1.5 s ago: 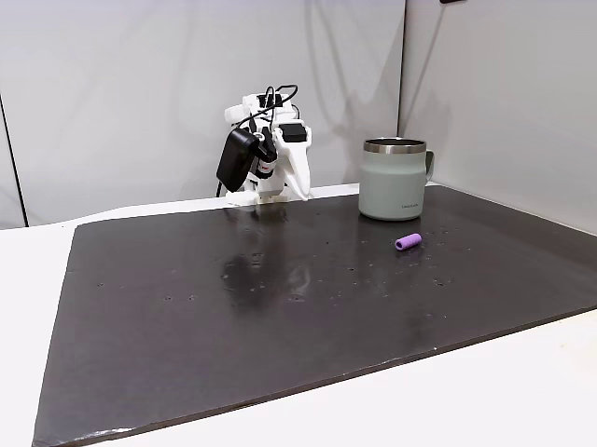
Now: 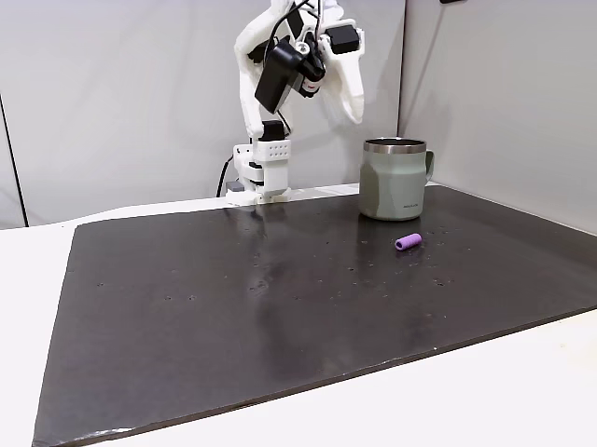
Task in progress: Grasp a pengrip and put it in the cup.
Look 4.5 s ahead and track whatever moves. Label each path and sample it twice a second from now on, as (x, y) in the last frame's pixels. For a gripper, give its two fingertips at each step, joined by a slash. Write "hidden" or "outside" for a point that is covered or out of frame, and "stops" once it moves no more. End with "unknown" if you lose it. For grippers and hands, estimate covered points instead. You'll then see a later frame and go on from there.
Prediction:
purple pen grip: (408, 242) (408, 242) (408, 242) (408, 242) (409, 241) (402, 231) (400, 185) (393, 115) (400, 113) hidden
white robot gripper: (354, 121)/(359, 124) (373, 157)/(385, 161) (392, 195)/(409, 200) (394, 225)/(412, 234) (399, 238)/(413, 247) (397, 229)/(405, 235) (396, 182)/(404, 187) (389, 113)/(397, 117) (396, 112)/(405, 113) (393, 127)/(419, 124)

